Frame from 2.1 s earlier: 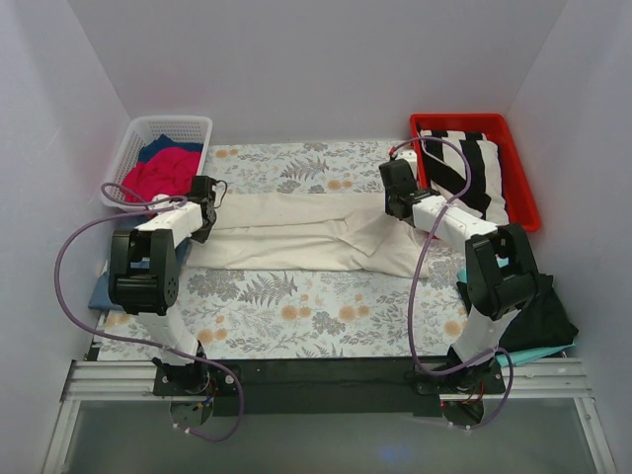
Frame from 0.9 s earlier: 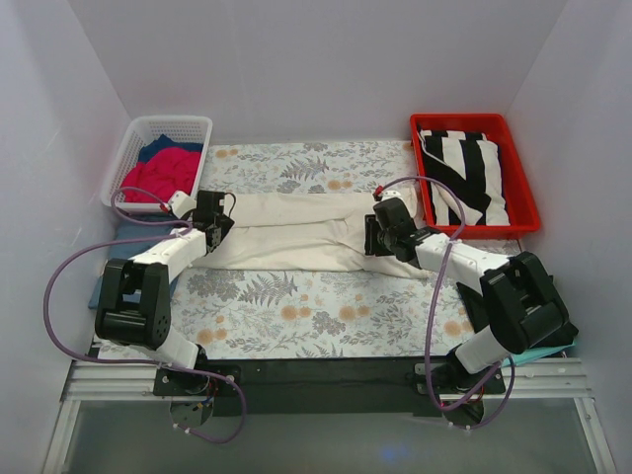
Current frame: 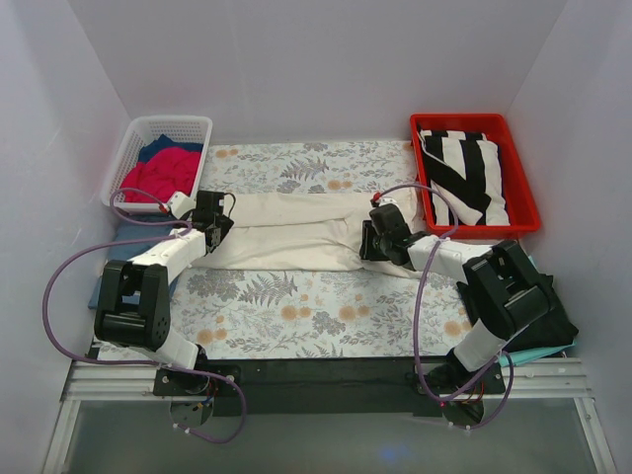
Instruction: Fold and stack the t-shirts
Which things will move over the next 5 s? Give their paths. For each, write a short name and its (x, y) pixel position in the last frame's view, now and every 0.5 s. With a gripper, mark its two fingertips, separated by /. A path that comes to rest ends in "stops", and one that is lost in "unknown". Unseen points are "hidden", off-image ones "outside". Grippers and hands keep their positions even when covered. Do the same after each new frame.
cream t-shirt: (312, 232) (312, 232) (312, 231) (312, 231) (312, 231) (312, 231) (312, 231) (312, 231) (312, 229) (314, 213) (315, 206)
robot's left gripper: (219, 236)/(219, 221) (218, 236)/(218, 222) (217, 236)/(217, 222) (215, 233)/(215, 219) (214, 250)/(213, 236) (211, 259)/(210, 245) (211, 253)/(210, 239) (223, 207)/(224, 192) (219, 205)/(220, 189) (216, 210)/(218, 195) (216, 213)/(218, 198)
robot's right gripper: (361, 251)/(371, 251) (360, 238)/(361, 237) (339, 206)/(342, 205) (345, 210)/(365, 206) (379, 248)/(398, 245) (393, 249)/(412, 249) (408, 252)/(426, 252) (397, 223)/(417, 224) (374, 218)/(392, 218) (363, 181)/(379, 180) (361, 150)/(379, 147)

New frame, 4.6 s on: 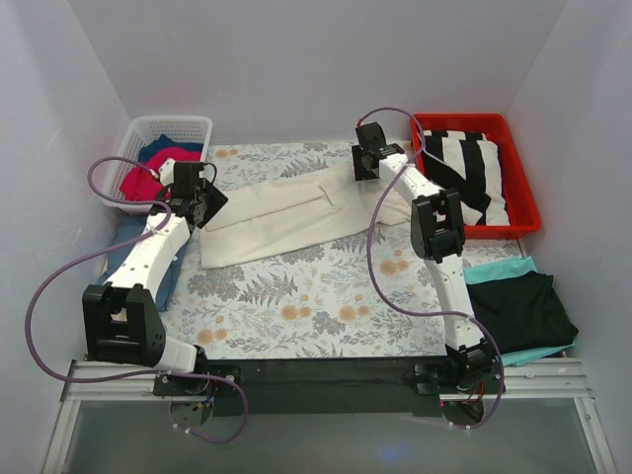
cream t-shirt: (315, 206) (315, 206) (315, 206) (315, 206) (315, 209) (316, 220) (312, 251) (312, 252) (312, 252) (312, 252) (301, 249)
robot's left gripper: (217, 211)/(219, 196) (214, 213)/(215, 198) (186, 216)/(185, 200) (168, 223)/(165, 208) (170, 223)/(167, 207) (173, 221)/(170, 205) (182, 215)/(180, 200) (271, 185)/(276, 171) (345, 196)/(356, 187) (341, 194)/(351, 185) (304, 185)/(310, 173)
robot's right gripper: (363, 175)/(379, 173) (345, 135)/(364, 130) (248, 232)/(262, 219) (226, 236)/(240, 222) (229, 254)/(242, 241) (254, 283)/(267, 269) (279, 325)/(293, 310) (327, 270)/(351, 264) (382, 260)/(405, 261) (390, 264)/(413, 265) (390, 263)/(413, 264)

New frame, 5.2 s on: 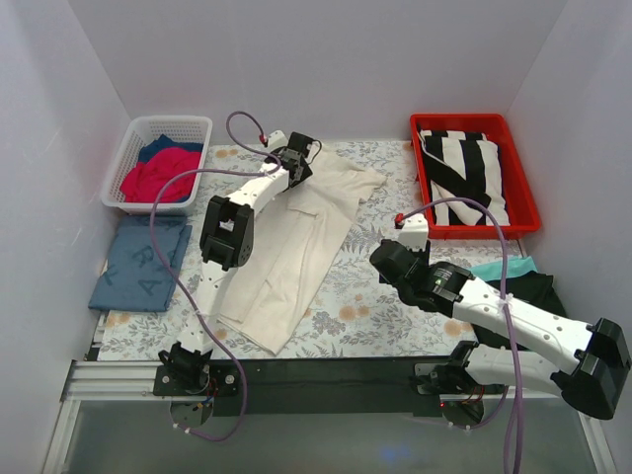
cream t-shirt: (294, 248) (282, 252) (282, 252) (285, 258) (294, 267) (300, 271) (300, 258) (301, 240) stops
robot's left gripper: (293, 184)/(298, 172) (274, 191)/(279, 179) (256, 183)/(262, 168) (253, 190)/(259, 176) (276, 192)/(283, 179) (318, 201)/(327, 190) (319, 183)/(327, 171) (308, 166)/(315, 153) (293, 134)/(302, 118) (251, 239)/(256, 224) (243, 287)/(248, 272)
robot's right gripper: (388, 264)/(411, 264) (370, 271)/(391, 269) (291, 296)/(308, 285) (287, 310)/(302, 298) (331, 321)/(348, 310) (341, 293)/(361, 287) (349, 293)/(369, 289) (354, 294)/(374, 289) (355, 293)/(377, 288) (352, 289)/(375, 286) (342, 311)/(361, 308)

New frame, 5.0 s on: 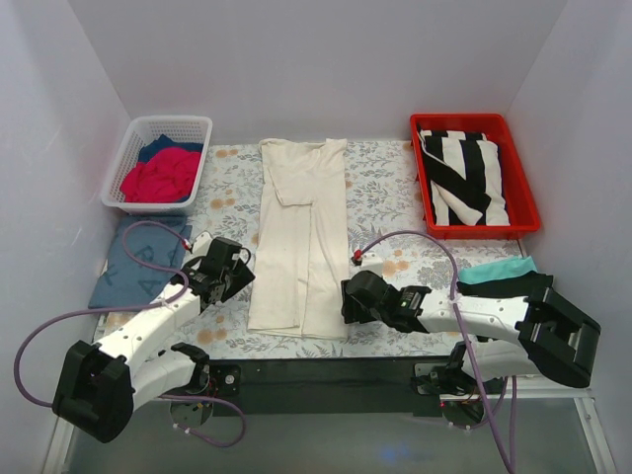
cream t-shirt: (301, 240) (301, 240) (301, 240) (301, 240) (302, 242) (302, 243) (304, 241) (305, 230) (303, 215) (304, 208) (304, 206)
robot's left gripper: (243, 286)/(247, 271) (249, 314)/(252, 301) (256, 316)/(257, 312) (258, 322)/(260, 317) (257, 325)/(258, 323) (258, 326)/(258, 326) (259, 322)/(259, 322) (261, 291)/(261, 291) (263, 235)/(263, 235) (269, 214)/(269, 214) (265, 213)/(267, 207)
robot's right gripper: (342, 310)/(362, 306) (327, 318)/(346, 315) (326, 320)/(345, 318) (331, 330)/(351, 329) (344, 332)/(347, 332) (348, 335)/(348, 335) (355, 329)/(355, 329) (356, 294)/(356, 294) (352, 244)/(352, 244) (347, 224)/(347, 224) (341, 212)/(351, 210)

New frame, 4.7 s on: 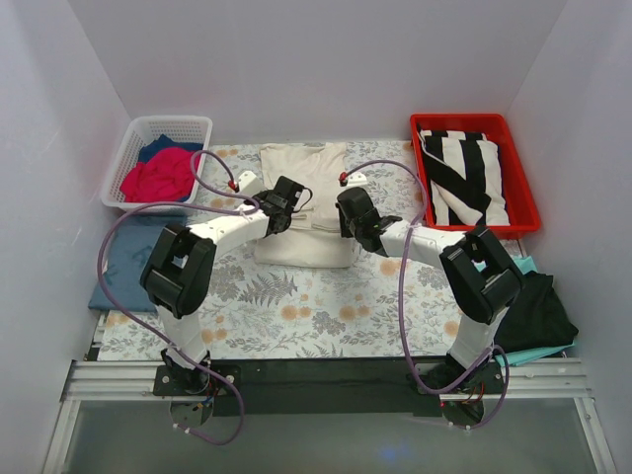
robot's left gripper: (268, 210)/(268, 210) (265, 195)/(267, 186) (270, 208)/(273, 200) (273, 230)/(275, 226) (280, 208)/(282, 203) (251, 194)/(253, 189) (253, 230)/(255, 221) (257, 254)/(260, 245) (260, 253)/(262, 245) (258, 259)/(260, 250) (262, 258)/(262, 257)
robot's right gripper: (348, 221)/(348, 221) (337, 192)/(349, 190) (328, 220)/(340, 217) (326, 232)/(337, 229) (326, 207)/(338, 204) (349, 193)/(361, 190) (355, 227)/(371, 224) (343, 250)/(361, 245) (344, 258)/(361, 254) (337, 259)/(354, 255) (339, 259)/(347, 257)

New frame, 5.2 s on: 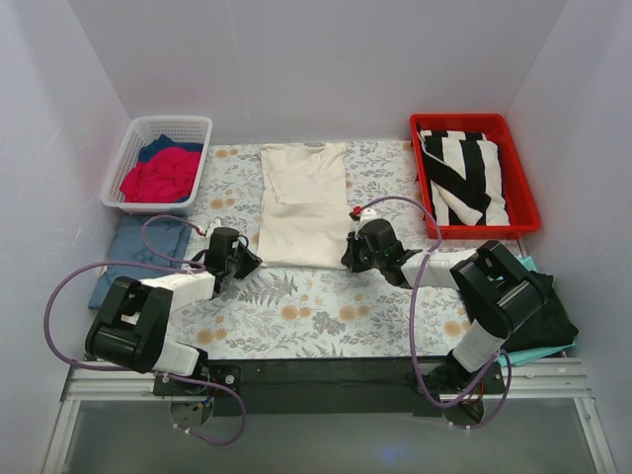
cream t-shirt: (304, 206) (304, 222) (306, 239) (306, 243) (308, 235) (309, 221) (309, 214) (310, 211) (311, 200) stops
robot's left gripper: (263, 258)/(263, 258) (257, 267)/(257, 267) (247, 280)/(247, 280) (241, 274)/(241, 274) (240, 260)/(240, 260) (248, 216)/(248, 216) (265, 189)/(265, 189) (271, 169)/(271, 169) (275, 157)/(277, 152) (268, 155)/(271, 143) (278, 188)/(282, 178)
robot's right gripper: (343, 260)/(343, 260) (345, 277)/(345, 277) (341, 300)/(341, 300) (338, 301)/(338, 301) (337, 285)/(337, 285) (342, 248)/(342, 248) (353, 226)/(353, 226) (353, 197)/(353, 197) (349, 178)/(357, 177) (349, 169)/(363, 167) (338, 197)/(350, 195)

